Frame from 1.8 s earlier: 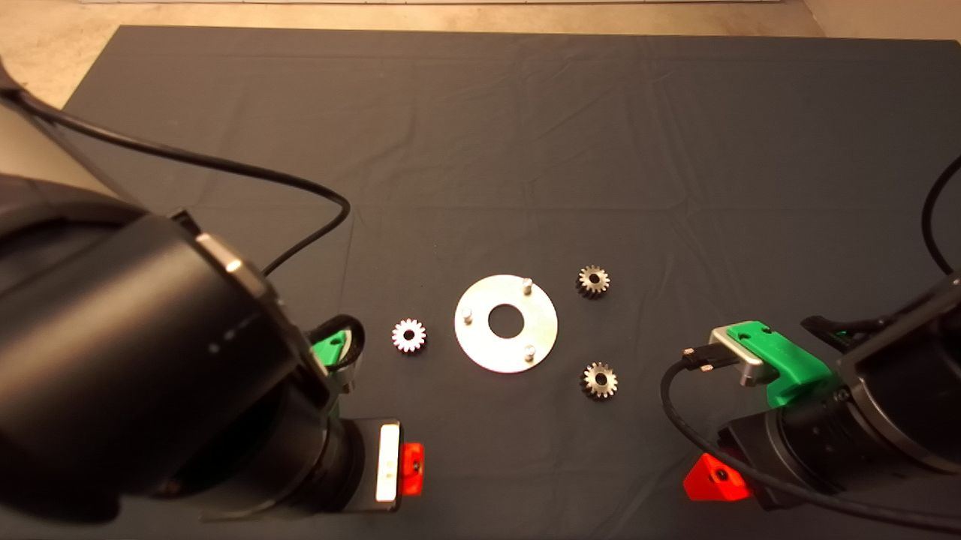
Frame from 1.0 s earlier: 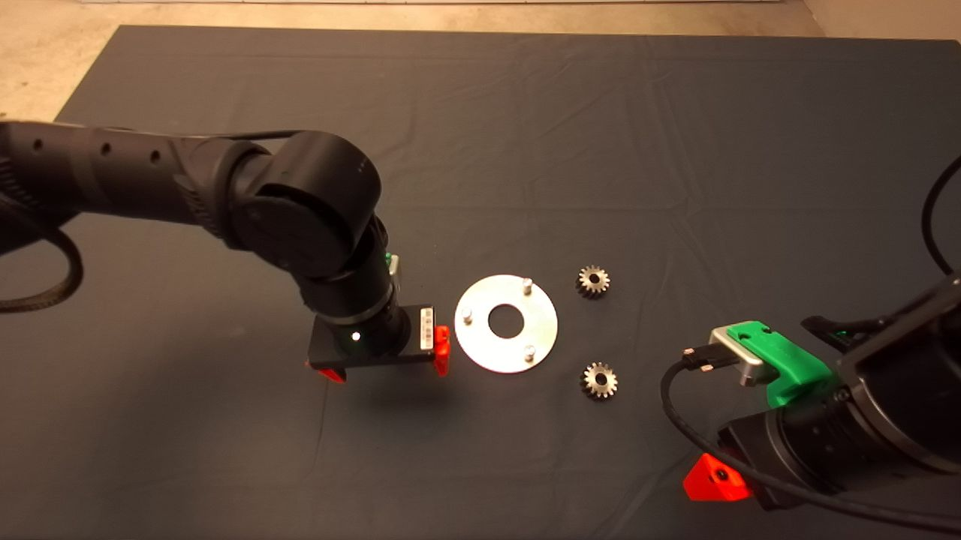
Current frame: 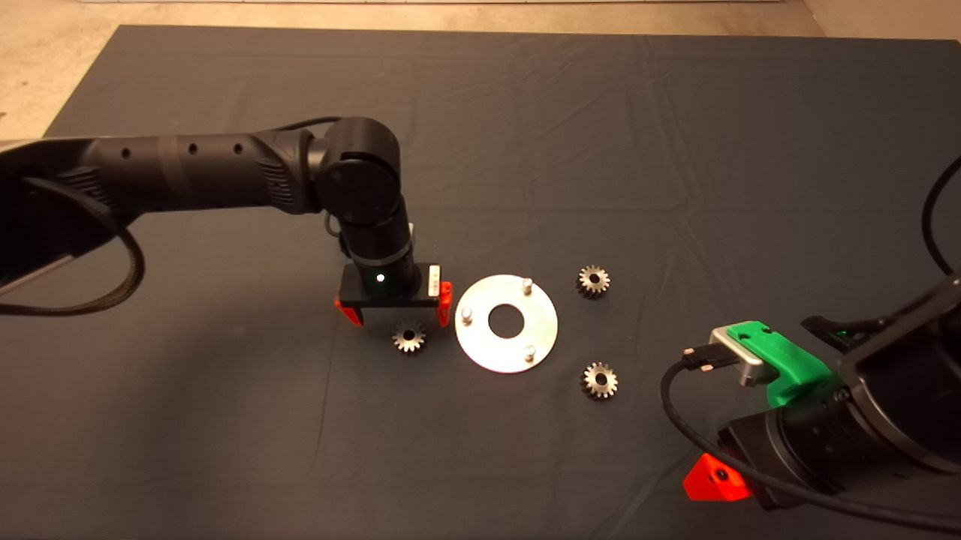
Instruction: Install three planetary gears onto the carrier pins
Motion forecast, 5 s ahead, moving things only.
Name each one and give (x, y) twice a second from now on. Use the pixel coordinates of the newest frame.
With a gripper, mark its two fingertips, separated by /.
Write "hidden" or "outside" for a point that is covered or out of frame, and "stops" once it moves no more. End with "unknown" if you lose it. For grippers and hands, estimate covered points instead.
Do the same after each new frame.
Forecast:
robot's left gripper: (369, 326)/(440, 322) (379, 331)/(447, 327) (380, 338)/(448, 334) (382, 346)/(447, 342) (375, 342)/(434, 338) (368, 347)/(425, 342) (369, 345)/(424, 341) (377, 339)/(427, 336) (383, 339)/(426, 337) (385, 338)/(428, 336) (399, 337)/(435, 336)

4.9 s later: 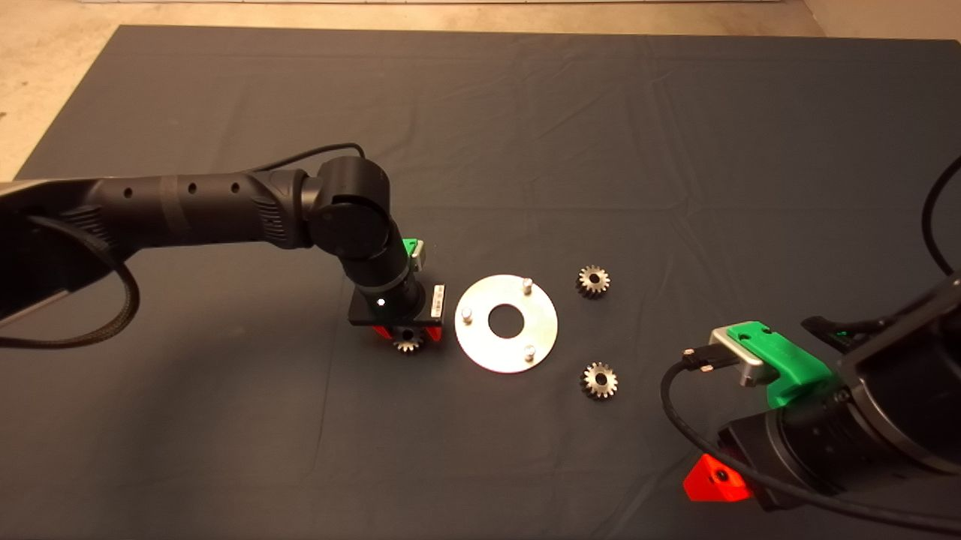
small steel gear: (408, 336) (408, 336) (408, 336) (407, 337) (405, 337) (405, 337) (405, 339) (404, 329) (420, 328) (432, 324) (437, 314)
robot's left gripper: (399, 337)/(435, 336) (398, 338)/(434, 336) (399, 342)/(431, 341) (400, 342)/(427, 341) (401, 342)/(426, 341) (402, 342)/(425, 342) (401, 344)/(423, 344) (400, 338)/(422, 338) (415, 330)/(438, 331) (431, 323)/(454, 325) (431, 316)/(454, 319)

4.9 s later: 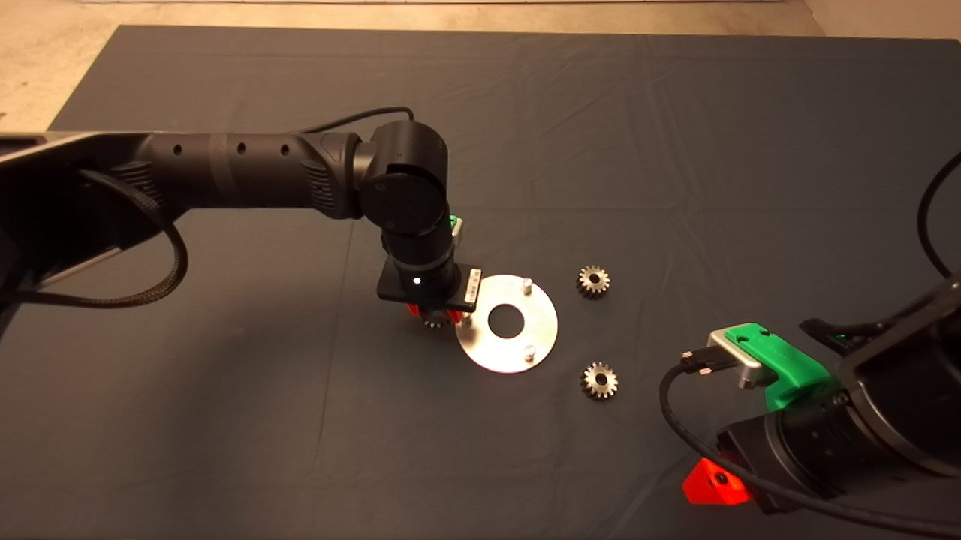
small steel gear: (435, 315) (448, 311) (459, 306) (460, 299) (475, 301) (484, 302) (479, 302) (481, 306) stops
robot's left gripper: (431, 317)/(454, 319) (456, 310)/(478, 313) (455, 310)/(477, 313) (456, 302)/(479, 305) (469, 304)/(492, 307) (472, 302)/(495, 305) (473, 304)/(495, 307) (474, 311)/(496, 314) stops

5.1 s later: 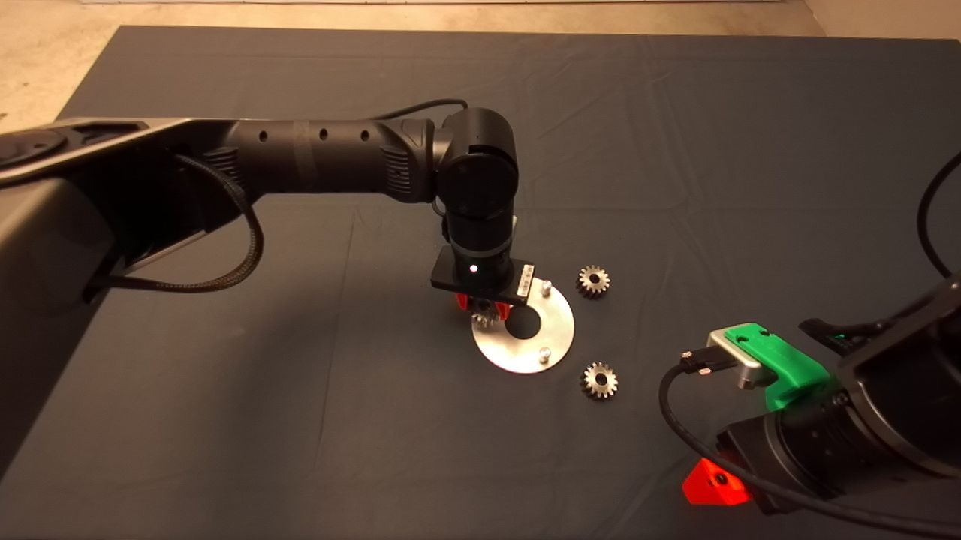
robot's left gripper: (478, 312)/(500, 316) (478, 312)/(500, 316) (477, 311)/(499, 315) (472, 316)/(493, 321) (471, 315)/(494, 320) (467, 314)/(495, 320) (458, 286)/(496, 293) (449, 276)/(497, 284) (408, 316)/(469, 322) (376, 335)/(447, 340) (359, 361)/(439, 366)
robot's right gripper: (698, 496)/(794, 469) (698, 496)/(794, 469) (699, 496)/(794, 469) (698, 496)/(794, 469) (698, 496)/(794, 469) (698, 497)/(794, 470) (698, 497)/(794, 470) (698, 508)/(792, 479) (660, 497)/(740, 466) (632, 452)/(704, 425) (616, 427)/(682, 400)

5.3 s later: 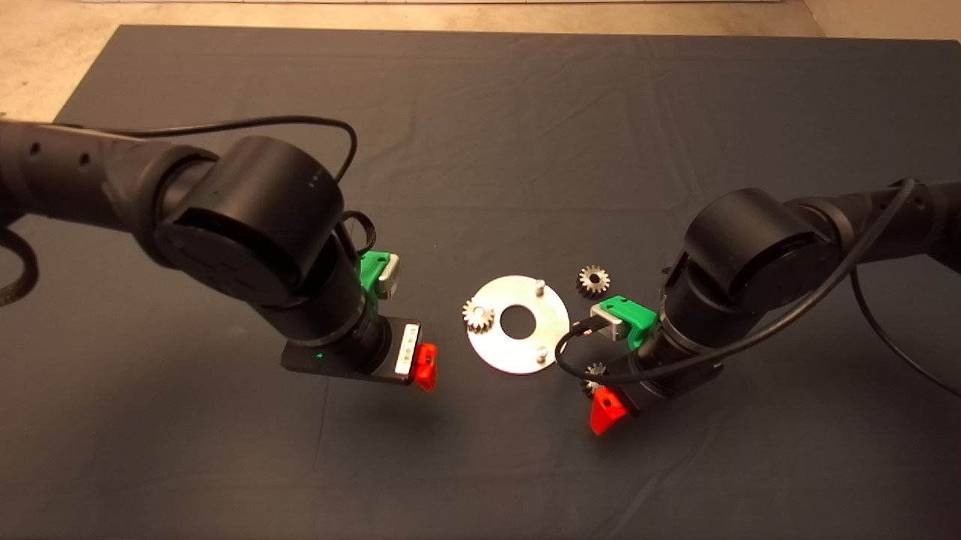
robot's left gripper: (337, 378)/(424, 384) (328, 387)/(416, 393) (319, 392)/(408, 398) (310, 397)/(399, 402) (308, 396)/(397, 401) (305, 396)/(394, 400) (293, 401)/(384, 404) (282, 407)/(373, 409) (281, 408)/(373, 411) stops
robot's right gripper: (600, 427)/(662, 395) (587, 424)/(639, 384) (583, 404)/(631, 363) (583, 387)/(628, 347) (581, 386)/(625, 346) (574, 399)/(617, 358) (576, 401)/(614, 364) (578, 397)/(611, 364) (579, 395)/(608, 367) stops

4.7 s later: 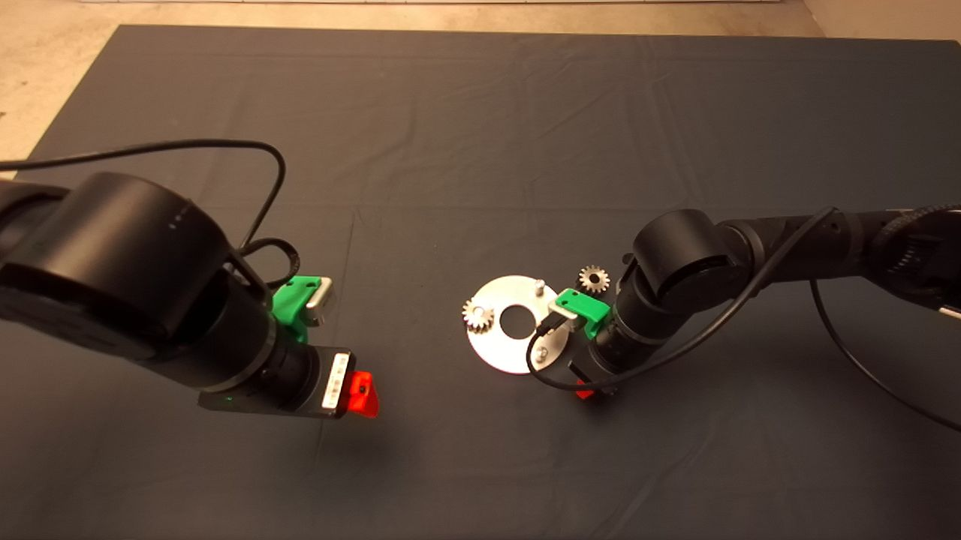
robot's left gripper: (275, 409)/(367, 410) (274, 409)/(365, 410) (268, 413)/(361, 414) (265, 418)/(358, 419) (265, 429)/(358, 433) (266, 434)/(359, 438) (267, 438)/(360, 442) (268, 442)/(360, 445) stops
robot's right gripper: (582, 391)/(604, 370) (584, 389)/(602, 371) (584, 389)/(601, 371) (585, 391)/(600, 373) (585, 384)/(600, 366) (584, 365)/(600, 347) (577, 360)/(592, 342) (566, 359)/(581, 340) (548, 365)/(562, 345) (532, 360)/(546, 340) (530, 353)/(545, 334)

